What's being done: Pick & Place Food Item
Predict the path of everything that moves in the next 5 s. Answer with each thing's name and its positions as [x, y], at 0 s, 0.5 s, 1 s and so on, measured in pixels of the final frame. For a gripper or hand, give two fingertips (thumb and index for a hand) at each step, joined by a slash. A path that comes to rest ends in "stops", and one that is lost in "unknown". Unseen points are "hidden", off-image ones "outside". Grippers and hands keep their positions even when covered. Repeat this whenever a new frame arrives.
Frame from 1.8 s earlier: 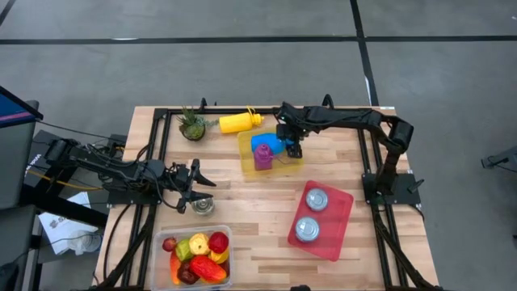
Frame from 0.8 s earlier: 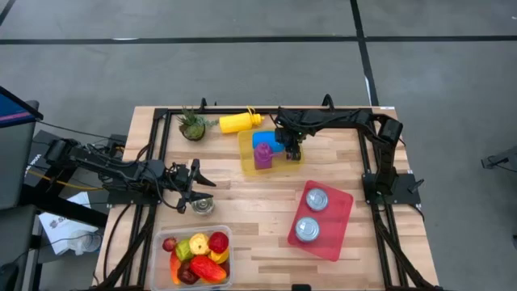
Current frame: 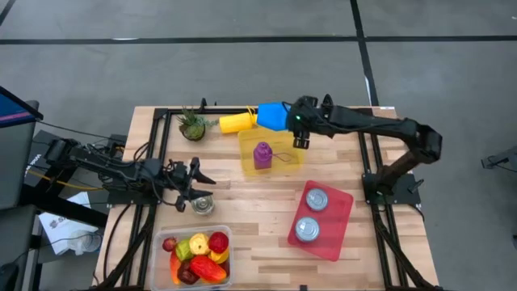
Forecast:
blue water bottle: [279, 116] [275, 143] [271, 169] [267, 186] [263, 192] [261, 197] [258, 202] [254, 207] [254, 201] [254, 197] [253, 197]
robot's left gripper: [216, 184]/[213, 194] [222, 186]/[217, 197] [230, 184]/[224, 200] [238, 192]/[234, 206] [246, 188]/[246, 201] [248, 191]/[246, 205] [248, 192]/[244, 205] [250, 208]/[240, 219] [253, 201]/[245, 213] [255, 193]/[253, 201] [253, 201]/[253, 202]
robot's right gripper: [293, 126]/[295, 116] [294, 132]/[294, 122] [292, 156]/[290, 148] [283, 167]/[277, 165] [280, 173]/[273, 171] [278, 177]/[272, 175] [272, 182]/[266, 180] [265, 184]/[258, 183] [263, 176]/[256, 175] [264, 172]/[257, 170] [262, 178]/[258, 173]

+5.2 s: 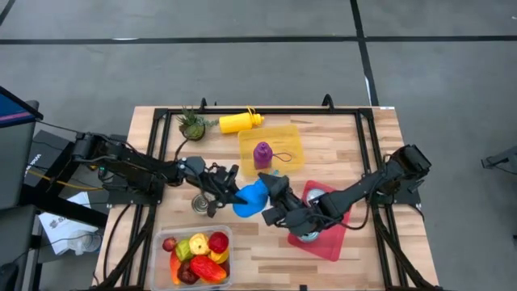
blue water bottle: [251, 198] [231, 175] [237, 171] [238, 167] [238, 162] [239, 162] [239, 162] [238, 164] [243, 176] [251, 171] [266, 126]
robot's left gripper: [250, 199]/[249, 200] [231, 178]/[230, 179] [237, 174]/[237, 175] [238, 169]/[238, 170] [238, 167]/[238, 168] [239, 168]/[239, 168] [239, 167]/[239, 168] [234, 169]/[234, 179] [216, 163]/[215, 180] stops
robot's right gripper: [262, 182]/[260, 175] [259, 186]/[265, 170] [261, 158]/[263, 144] [246, 165]/[246, 151] [243, 163]/[244, 149] [239, 161]/[239, 146] [231, 156]/[232, 144] [231, 159]/[231, 147] [232, 170]/[233, 158] [237, 190]/[239, 177] [254, 119]/[263, 110]

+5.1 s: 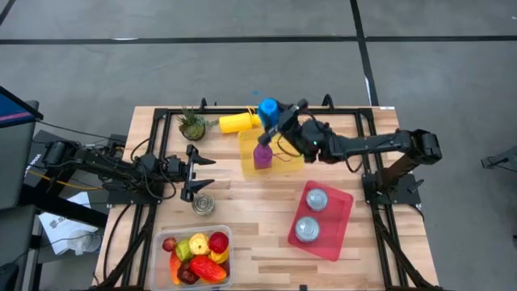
blue water bottle: [270, 116] [282, 116] [286, 122] [289, 129] [289, 136] [287, 140] stops
robot's right gripper: [258, 110]/[268, 102] [273, 102]/[283, 98] [284, 117]/[293, 113] [286, 117]/[294, 114] [283, 124]/[291, 119] [281, 129]/[289, 125] [279, 131]/[287, 128] [276, 134]/[288, 128] [276, 133]/[287, 127] [275, 129]/[287, 123] [275, 128]/[287, 122]

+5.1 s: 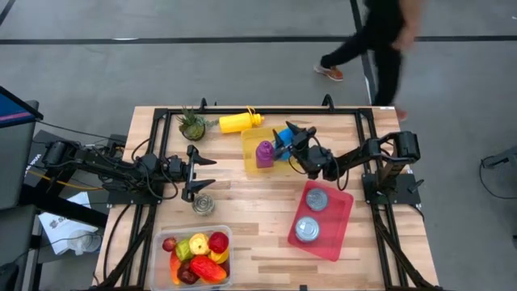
robot's left gripper: [217, 163]/[216, 180] [217, 163]/[216, 180] [217, 163]/[216, 179] [217, 163]/[216, 179] [228, 156]/[230, 169] stops
robot's right gripper: [273, 129]/[285, 122] [272, 132]/[282, 125] [284, 129]/[293, 125] [285, 137]/[293, 132] [289, 135]/[295, 127] [293, 142]/[298, 138] [299, 154]/[300, 147] [297, 147]/[295, 138] [300, 137]/[298, 129] [299, 138]/[297, 130] [298, 131]/[298, 131]

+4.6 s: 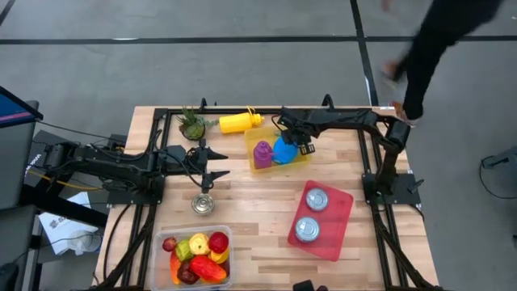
purple water bottle: [263, 154] [260, 155] [260, 155] [260, 155] [260, 155] [270, 163] [271, 161] [271, 161] [270, 163] stops
human hand: outside outside [315, 289]/[320, 283] [315, 289]/[320, 285] [315, 289]/[320, 286] outside outside outside outside [301, 289]/[306, 286] [310, 289]/[316, 286]
robot's right gripper: [299, 136]/[297, 130] [299, 130]/[299, 130] [300, 135]/[297, 126] [299, 134]/[297, 127] [298, 135]/[296, 128] [302, 134]/[301, 131] [304, 121]/[304, 121] [298, 140]/[298, 138] [297, 148]/[294, 134] [295, 148]/[289, 133] [294, 145]/[292, 130]

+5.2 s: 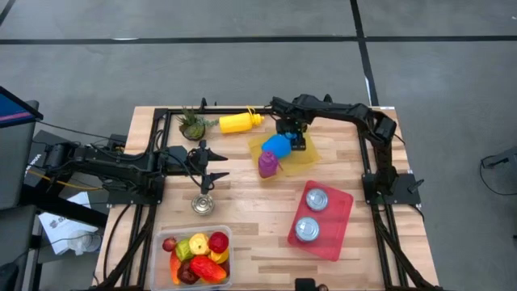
blue water bottle: [279, 145] [280, 145] [280, 145] [280, 145] [280, 144] [281, 143] [281, 142] [303, 136] [299, 142] stops
human hand: [317, 289]/[322, 287] [320, 288]/[328, 270] [325, 285]/[328, 271] [325, 285]/[328, 271] [325, 286]/[329, 272] outside outside outside outside outside outside
robot's right gripper: [296, 142]/[296, 128] [294, 127]/[297, 113] [294, 125]/[296, 113] [295, 123]/[296, 114] [296, 124]/[297, 117] [296, 119]/[296, 119] [300, 117]/[300, 117] [300, 107]/[300, 107] [295, 125]/[295, 125] [296, 125]/[296, 125] [302, 118]/[302, 118]

